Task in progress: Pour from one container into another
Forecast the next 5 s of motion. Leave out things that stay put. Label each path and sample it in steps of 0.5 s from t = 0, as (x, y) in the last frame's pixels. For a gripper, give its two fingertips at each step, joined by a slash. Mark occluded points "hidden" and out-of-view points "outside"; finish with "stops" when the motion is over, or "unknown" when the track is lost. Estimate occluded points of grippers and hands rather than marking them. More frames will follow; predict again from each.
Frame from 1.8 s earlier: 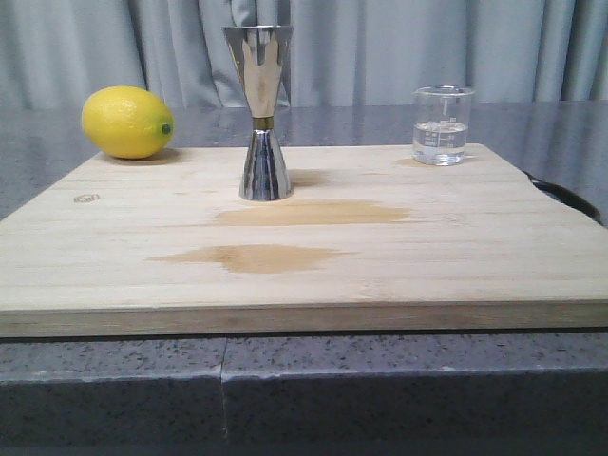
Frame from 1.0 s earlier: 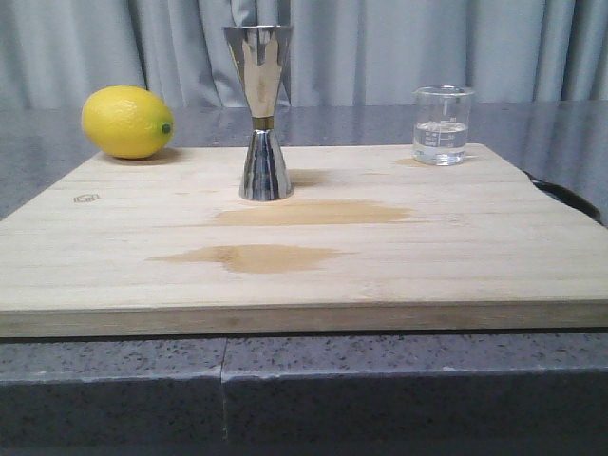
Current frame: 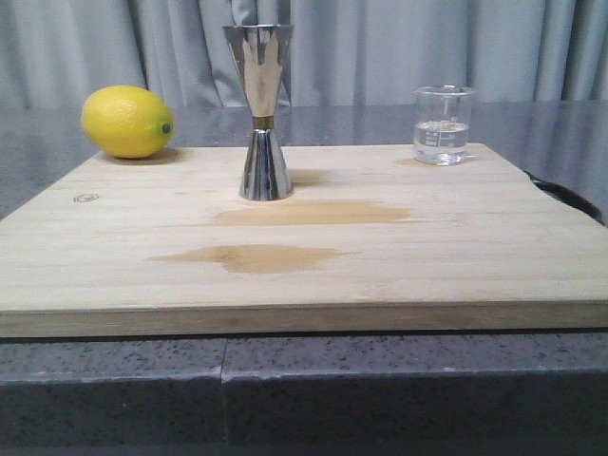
steel double-cone jigger: (262, 112) (262, 112) (262, 112) (262, 112) (262, 112) (262, 112) (262, 112) (262, 112) (262, 112) (264, 111) (269, 88)
robot's left gripper: outside outside outside outside outside outside/(8, 69) (129, 94)/(140, 87) (231, 102)/(246, 104) (284, 115)/(301, 118) (297, 92)/(305, 92) (301, 77)/(308, 77)

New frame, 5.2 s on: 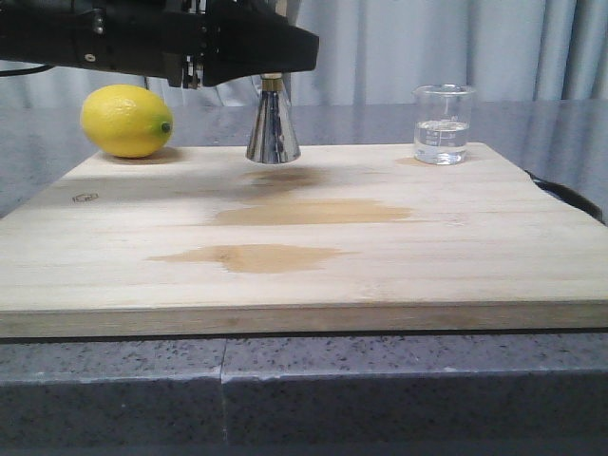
steel double-cone jigger: (272, 74) (275, 58) stops
small glass beaker: (442, 125) (442, 125) (442, 125) (442, 125) (442, 125) (442, 125) (442, 85) (442, 46) (443, 6) hidden hidden
robot's left gripper: (304, 54)/(312, 53) (309, 33)/(317, 30) stops
robot's right gripper: outside outside outside (461, 116)/(532, 102) (421, 149)/(486, 139) (417, 153)/(476, 143) (421, 156)/(462, 149) (430, 147)/(468, 139) (424, 39)/(462, 23) outside outside

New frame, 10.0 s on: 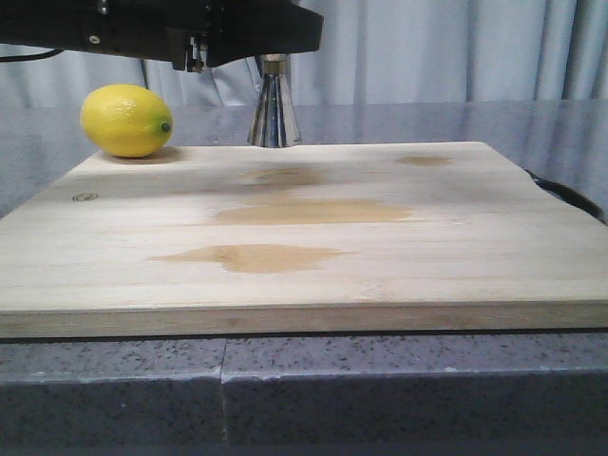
small glass beaker: hidden hidden (504, 63) (483, 87) (464, 116) (455, 128) stops
robot's right gripper: outside outside (530, 67)/(574, 62) (459, 118)/(497, 113) (446, 154)/(482, 147) (433, 163)/(467, 152) (439, 175)/(497, 159) (606, 165)/outside outside stops

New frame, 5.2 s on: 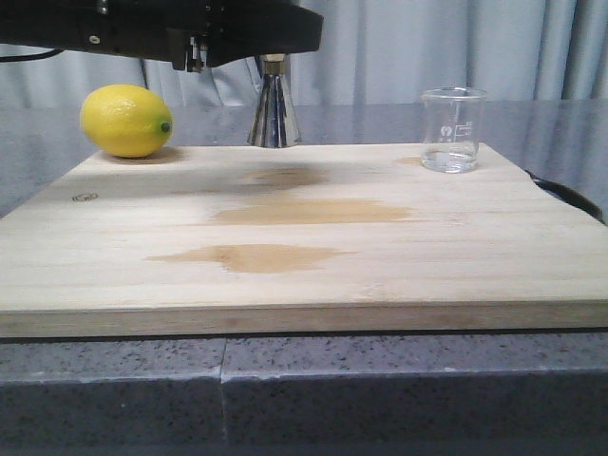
steel double-cone jigger: (274, 60) (274, 74) (275, 108) (273, 112) stops
robot's left gripper: (310, 35)/(317, 32) (310, 53)/(318, 50) (308, 94)/(314, 94) (308, 93)/(315, 94) (299, 106)/(309, 112) (203, 60)/(214, 67) outside outside outside outside outside

